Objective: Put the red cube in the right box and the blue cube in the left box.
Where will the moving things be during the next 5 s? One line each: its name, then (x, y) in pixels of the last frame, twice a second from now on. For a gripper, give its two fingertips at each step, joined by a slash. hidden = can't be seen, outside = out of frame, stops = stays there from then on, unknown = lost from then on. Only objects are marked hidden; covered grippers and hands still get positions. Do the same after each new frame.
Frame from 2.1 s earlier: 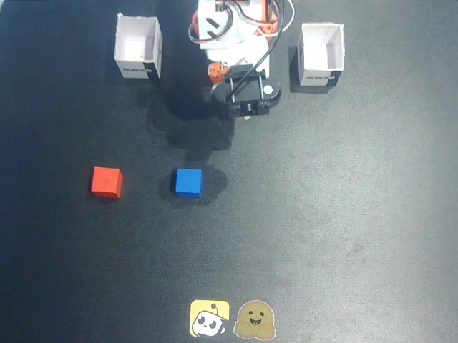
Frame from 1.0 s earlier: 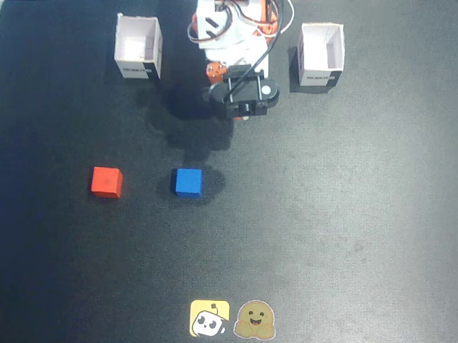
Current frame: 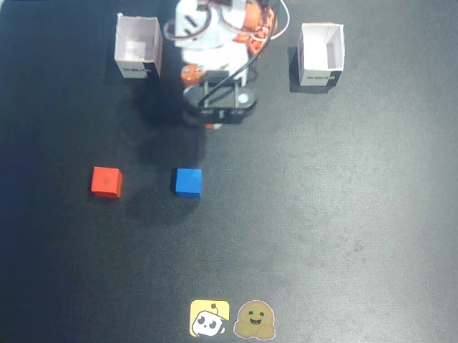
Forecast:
red cube: (107, 182) (107, 182) (107, 182) (107, 182) (107, 182) (107, 182) (107, 182) (107, 182) (107, 182) (108, 182) (99, 156)
gripper: (214, 127)/(214, 127) (178, 137)/(178, 137) (143, 151)/(137, 150) (116, 161)/(104, 158) (116, 180)/(95, 177) (115, 189)/(80, 184) (114, 193)/(79, 188) (124, 193)/(90, 188) (125, 192)/(92, 188) (120, 190)/(98, 187) (108, 166)/(86, 161)

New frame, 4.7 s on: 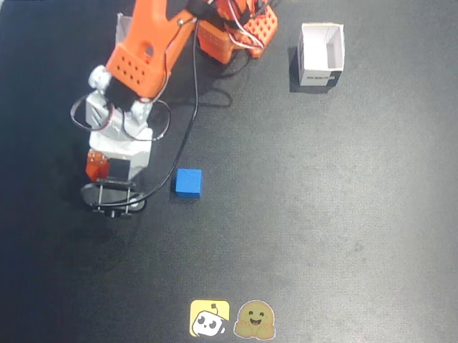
red cube: (110, 179) (91, 141) (84, 105) (77, 73) (91, 47) (110, 27) (128, 26) (139, 42) (134, 43) stops
gripper: (122, 184)/(100, 181) (101, 154)/(79, 147) (95, 120)/(73, 110) (83, 82)/(67, 66) (92, 50)/(83, 31) (114, 37)/(109, 17) (128, 33)/(125, 13) (129, 34)/(126, 10) (123, 56)/(122, 56) (167, 95)/(166, 95) (220, 113)/(220, 113)

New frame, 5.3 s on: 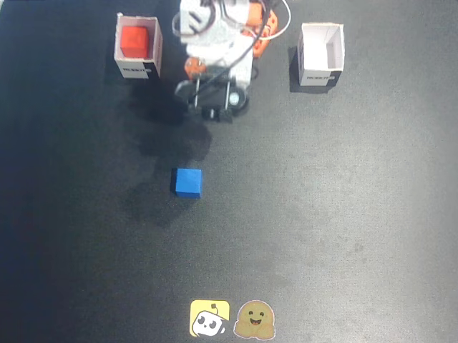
blue cube: (188, 183) (188, 183) (188, 183) (188, 183) (189, 183) (192, 184) (195, 184) (196, 165) (214, 123) (249, 97) (279, 80)
gripper: (221, 118)/(221, 118) (217, 150)/(217, 150) (185, 166)/(185, 166) (203, 179)/(182, 177) (208, 188)/(178, 187) (207, 197)/(182, 196) (206, 203)/(184, 202) (208, 183)/(186, 182) (219, 142)/(196, 140) (279, 114)/(256, 118) (317, 80)/(298, 92)

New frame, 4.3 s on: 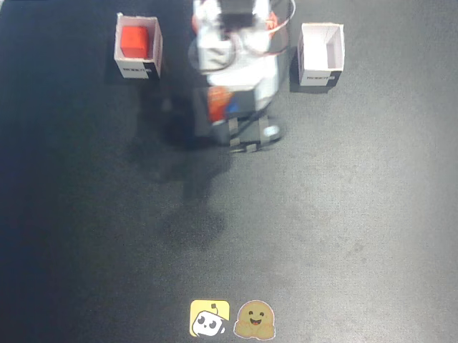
blue cube: (237, 104) (267, 87) (297, 70) (326, 53) (322, 53) (318, 53) (315, 53) (318, 51) hidden (318, 51) (318, 51)
gripper: (250, 125)/(226, 126) (308, 91)/(286, 100) (331, 71)/(314, 85) (348, 51)/(335, 68) (352, 38)/(341, 56) (345, 29)/(336, 47) (346, 28)/(338, 45) (338, 50)/(338, 50) (287, 99)/(287, 99) (239, 103)/(239, 103) (235, 117)/(235, 117)

